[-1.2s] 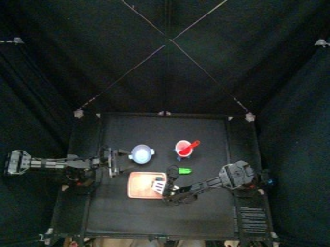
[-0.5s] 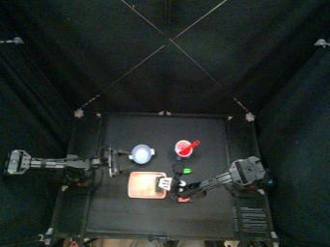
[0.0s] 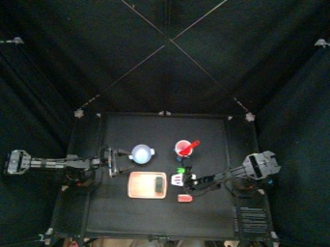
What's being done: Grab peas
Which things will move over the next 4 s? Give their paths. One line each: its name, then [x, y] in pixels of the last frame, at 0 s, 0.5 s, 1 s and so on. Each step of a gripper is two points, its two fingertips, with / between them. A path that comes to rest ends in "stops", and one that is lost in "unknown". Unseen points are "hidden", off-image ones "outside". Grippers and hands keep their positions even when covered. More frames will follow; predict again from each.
right gripper: [172, 178]/[186, 177] [178, 175]/[190, 172] [182, 172]/[194, 167] [183, 171]/[194, 162] [184, 172]/[191, 161] [183, 175]/[188, 163] [182, 177]/[186, 164] stops

